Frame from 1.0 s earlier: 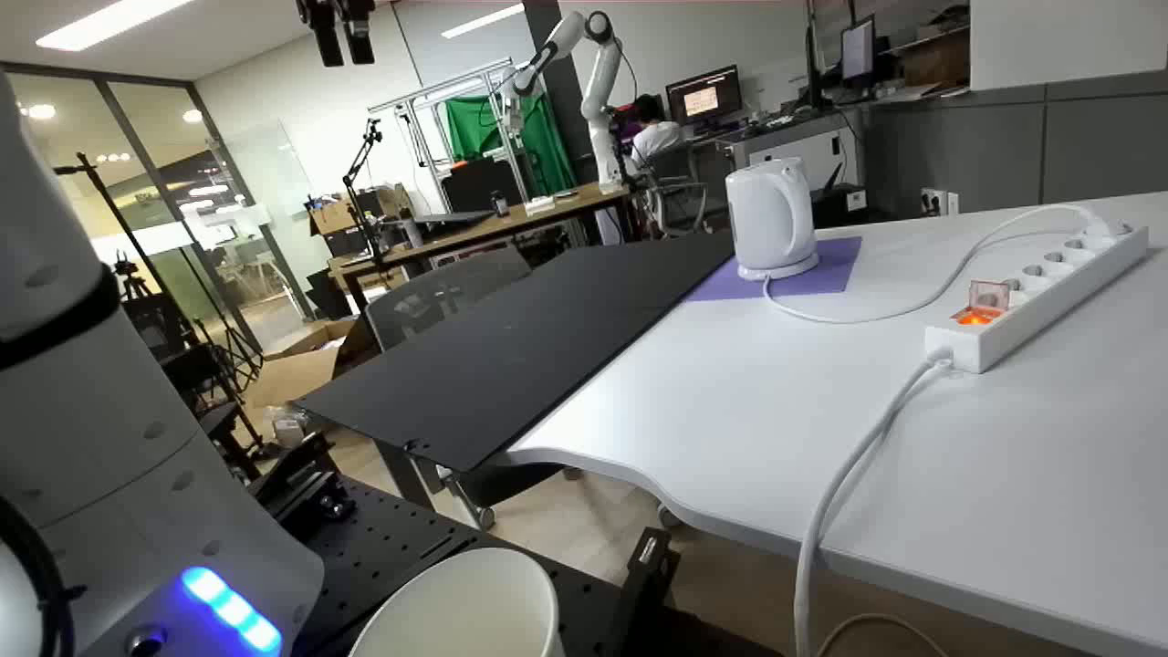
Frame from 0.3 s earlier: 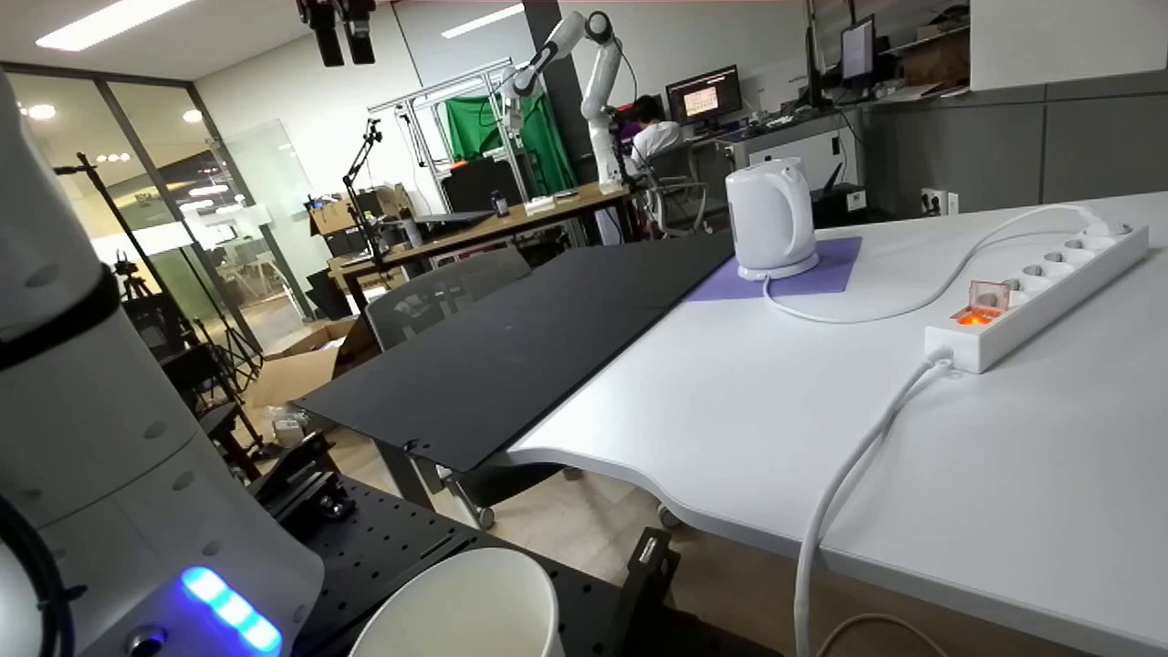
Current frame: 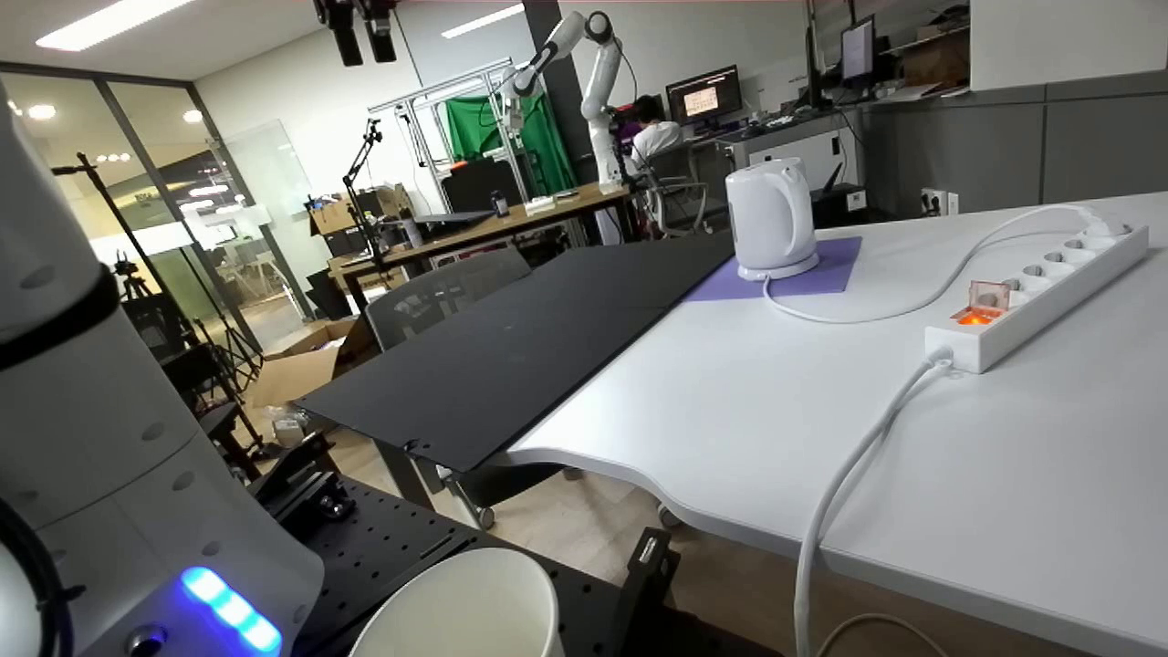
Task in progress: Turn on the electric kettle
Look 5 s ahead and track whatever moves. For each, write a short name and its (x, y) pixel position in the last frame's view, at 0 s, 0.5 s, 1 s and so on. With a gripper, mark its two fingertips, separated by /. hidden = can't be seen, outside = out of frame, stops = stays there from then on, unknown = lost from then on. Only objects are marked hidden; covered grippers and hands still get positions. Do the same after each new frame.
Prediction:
gripper: (393, 59)/(361, 62) (557, 57)/(528, 65) (671, 59)/(662, 62) (717, 38)/(717, 38) (717, 37)/(717, 38) (754, 75)/(754, 75) (783, 136)/(783, 136) (793, 154)/(792, 154) (803, 161)/(802, 161) stops

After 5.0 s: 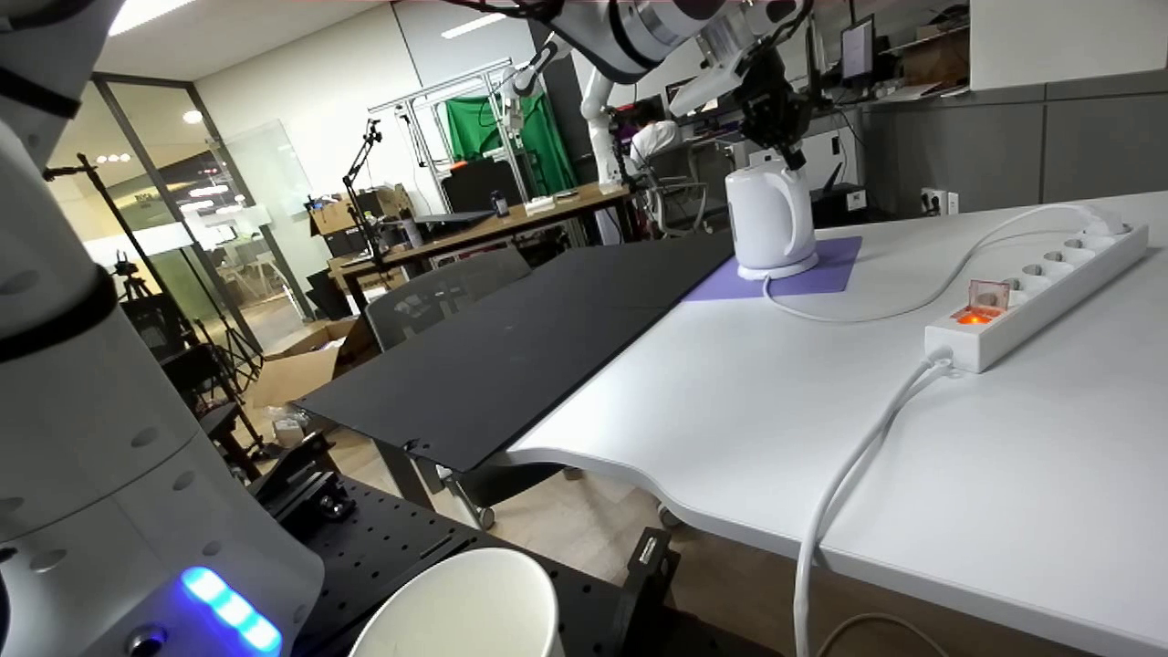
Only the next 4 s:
gripper: (799, 165)/(798, 165) (795, 167)/(795, 167) (793, 164)/(792, 164) (793, 161)/(792, 161) (803, 118)/(803, 118) (786, 102)/(785, 102) (781, 100)/(775, 103) (788, 90)/(756, 103) (793, 80)/(745, 100)

